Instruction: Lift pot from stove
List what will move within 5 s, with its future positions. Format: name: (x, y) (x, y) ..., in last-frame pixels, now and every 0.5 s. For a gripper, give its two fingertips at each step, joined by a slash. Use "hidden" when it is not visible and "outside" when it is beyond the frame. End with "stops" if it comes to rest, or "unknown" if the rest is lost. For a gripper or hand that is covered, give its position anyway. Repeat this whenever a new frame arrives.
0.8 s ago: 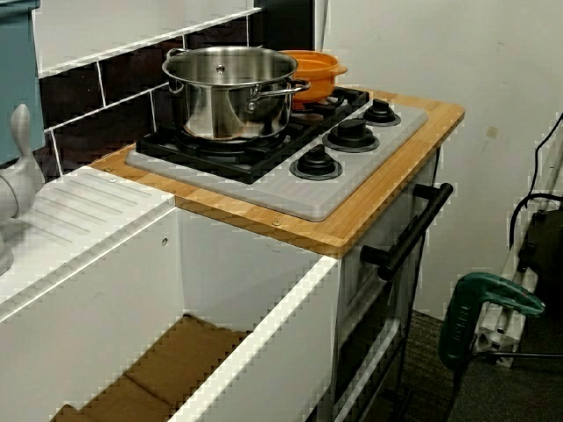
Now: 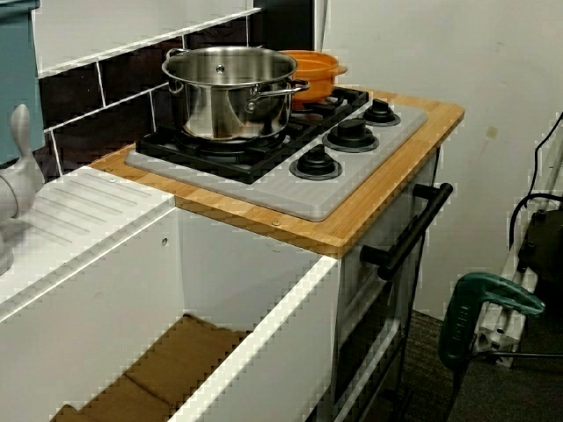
orange pot: (297, 76) (297, 76) (297, 76) (297, 76) (297, 77) (296, 78) (296, 78) (310, 69) (318, 63) hidden hidden
black robot gripper: outside outside outside (311, 27)/(339, 29) (313, 40)/(336, 41) (315, 57)/(332, 57) (318, 73)/(329, 72) (325, 64)/(336, 62) (330, 58)/(340, 56) outside outside

